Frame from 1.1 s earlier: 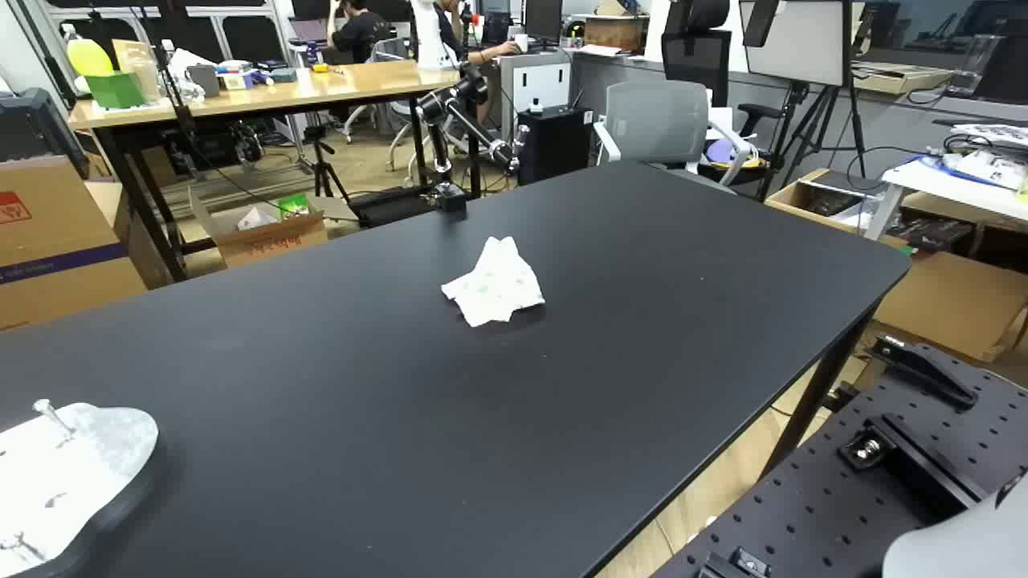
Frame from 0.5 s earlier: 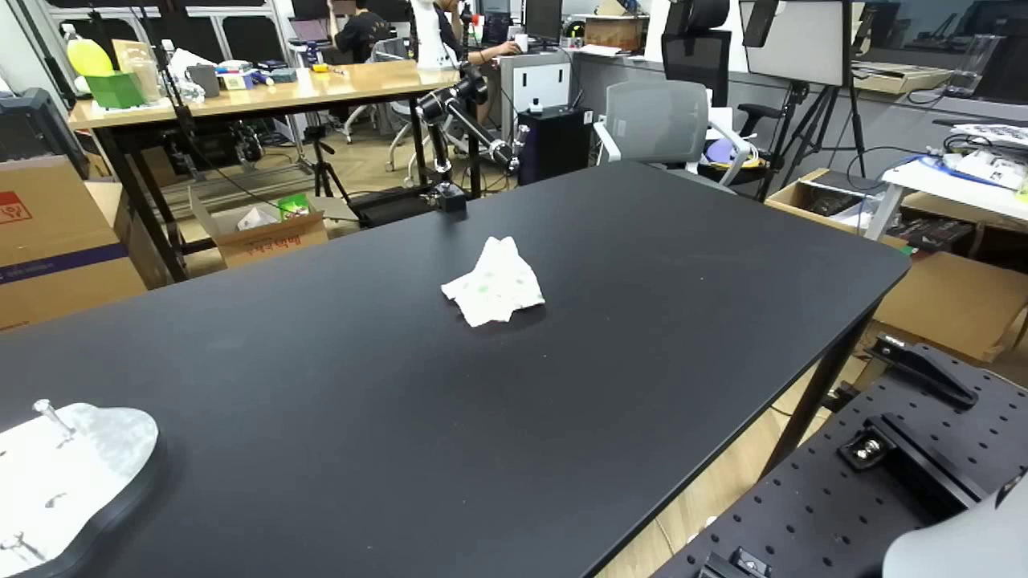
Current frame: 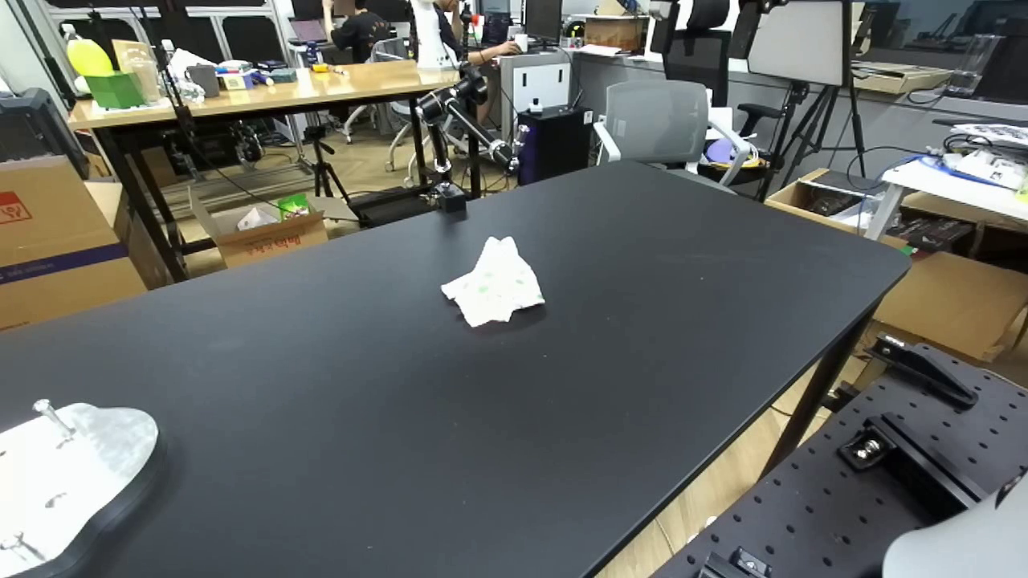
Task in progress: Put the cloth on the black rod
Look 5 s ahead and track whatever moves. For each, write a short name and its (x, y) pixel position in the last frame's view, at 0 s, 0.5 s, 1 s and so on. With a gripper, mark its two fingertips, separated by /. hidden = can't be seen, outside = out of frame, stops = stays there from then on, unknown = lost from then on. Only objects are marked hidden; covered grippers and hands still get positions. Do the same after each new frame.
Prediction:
gripper: (733, 54)/(663, 51) (631, 119)/(571, 131) (574, 188)/(521, 208) (573, 193)/(524, 217) (563, 212)/(515, 239) (556, 240)/(506, 263) (551, 258)/(502, 281) (542, 277)/(515, 290) (528, 294)/(526, 295) (508, 287)/(508, 287) (494, 246)/(493, 246)

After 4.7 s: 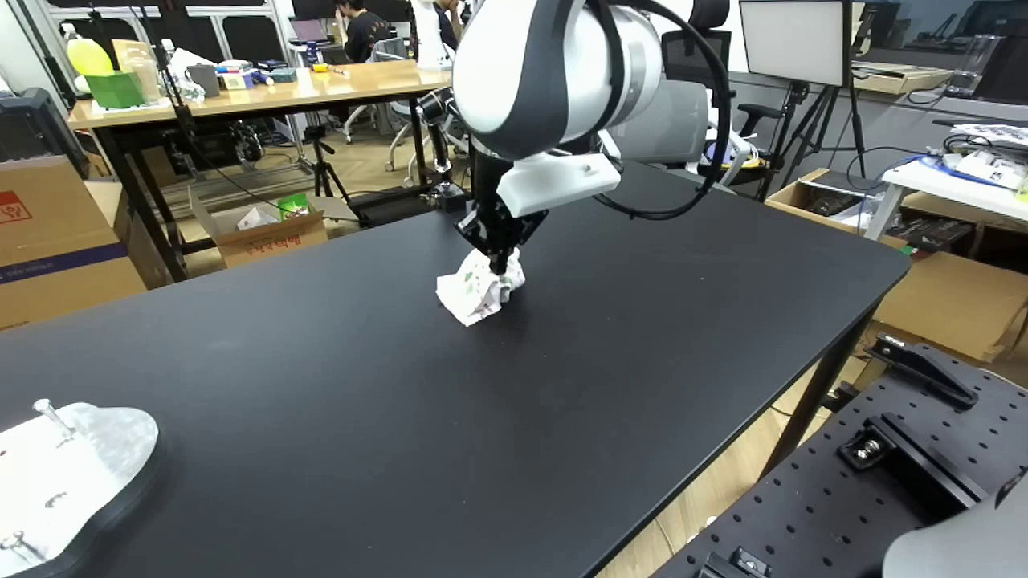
white cloth with green print: (480, 284) (497, 278) (507, 172) (481, 99) (490, 116) (499, 125) (507, 135) (516, 145) stops
gripper: (498, 267)/(498, 267) (500, 214)/(499, 214) (513, 98)/(512, 98) (499, 15)/(498, 15) (504, 41)/(504, 41) (517, 62)/(517, 62) (543, 79)/(543, 79) (570, 96)/(569, 96) (577, 116)/(576, 116) (589, 130)/(587, 130) (602, 123)/(578, 129)

